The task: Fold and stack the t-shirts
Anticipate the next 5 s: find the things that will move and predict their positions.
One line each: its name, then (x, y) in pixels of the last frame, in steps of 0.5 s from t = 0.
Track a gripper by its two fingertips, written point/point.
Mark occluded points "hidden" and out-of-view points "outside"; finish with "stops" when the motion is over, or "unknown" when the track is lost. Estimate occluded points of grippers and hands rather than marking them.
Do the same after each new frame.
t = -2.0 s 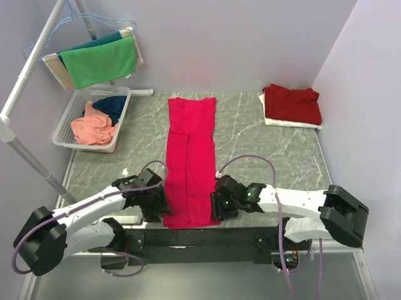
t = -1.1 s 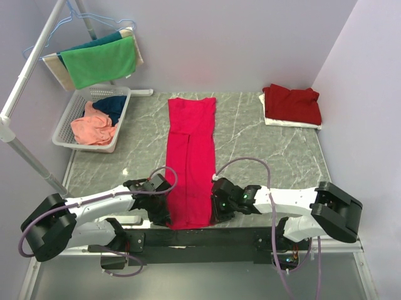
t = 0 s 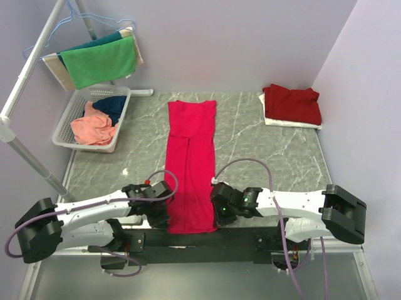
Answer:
bright pink-red t-shirt: (191, 167) (191, 160) (191, 152) (191, 143) stops
robot's left gripper: (168, 228)/(168, 228) (173, 205)/(173, 205) (174, 176)/(174, 176) (175, 151)/(175, 151) (164, 137)/(175, 133) (161, 139)/(167, 137) (168, 152)/(168, 152) (175, 159)/(175, 159) (177, 144)/(177, 144) (168, 133)/(168, 133) (157, 144)/(167, 141)
robot's right gripper: (214, 226)/(214, 226) (209, 208)/(209, 208) (214, 177)/(214, 177) (208, 151)/(208, 151) (211, 136)/(215, 137) (213, 137)/(217, 138) (199, 151)/(199, 151) (198, 158)/(198, 158) (200, 149)/(200, 149) (205, 133)/(205, 133) (212, 138)/(223, 139)

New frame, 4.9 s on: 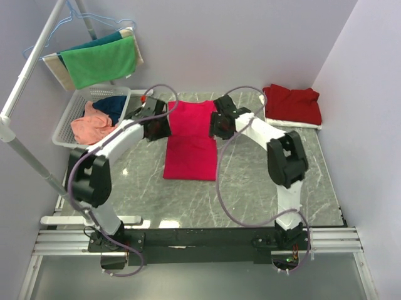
bright pink-red t-shirt: (191, 142) (191, 142) (191, 142) (191, 142) (191, 142) (190, 152) (190, 161) (190, 153) (190, 148) (189, 146) (191, 141)
robot's left gripper: (158, 139)/(169, 136) (162, 170)/(169, 167) (165, 172)/(171, 169) (165, 176)/(169, 174) (170, 177)/(170, 177) (169, 184)/(169, 184) (166, 192)/(166, 192) (168, 175)/(168, 175) (170, 154)/(170, 154) (167, 140)/(167, 140) (172, 128)/(172, 128)
robot's right gripper: (211, 137)/(222, 138) (216, 163)/(226, 164) (211, 172)/(219, 173) (207, 176)/(213, 177) (210, 177)/(210, 177) (213, 186)/(213, 186) (216, 193)/(216, 193) (213, 177)/(213, 177) (212, 155)/(212, 155) (207, 137)/(207, 137) (209, 130)/(209, 130)

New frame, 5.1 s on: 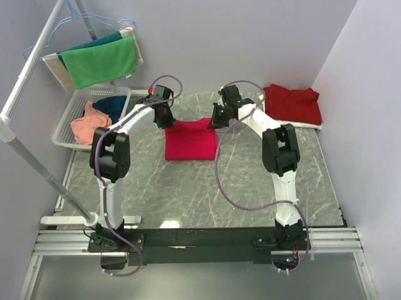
bright pink-red t-shirt: (191, 140) (190, 136) (190, 136) (190, 136) (189, 135) (188, 135) (187, 135) (185, 135) (203, 128) (236, 116) (260, 106)
robot's left gripper: (172, 128)/(172, 128) (162, 122)/(169, 119) (159, 111)/(167, 107) (172, 119)/(179, 116) (168, 125)/(174, 123) (159, 115)/(167, 112) (154, 108)/(163, 103) (151, 109)/(160, 104) (149, 115)/(157, 111) stops
robot's right gripper: (209, 128)/(209, 128) (207, 119)/(209, 120) (208, 111)/(211, 112) (208, 121)/(211, 122) (211, 128)/(217, 130) (208, 131)/(218, 133) (201, 133)/(208, 135) (200, 138)/(200, 138) (210, 133)/(210, 133) (252, 117)/(252, 117) (275, 99)/(275, 99)

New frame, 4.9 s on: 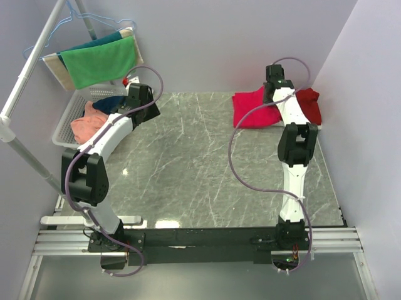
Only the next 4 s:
bright pink-red t-shirt: (256, 109) (276, 97) (283, 99) (287, 101) (288, 103) stops
robot's left gripper: (149, 116)/(158, 113) (153, 118)/(161, 114) (154, 117)/(162, 114) (156, 118)/(164, 115) (158, 120)/(168, 117) (151, 125)/(169, 119) (150, 125)/(168, 120) (150, 129)/(169, 125) (150, 133)/(169, 130)
robot's right gripper: (271, 105)/(271, 105) (289, 85)/(289, 85) (304, 87)/(304, 87) (298, 102)/(302, 103) (306, 96)/(316, 100) (272, 88)/(282, 91) (238, 119)/(250, 120) (218, 137)/(230, 138) (212, 139)/(224, 139)

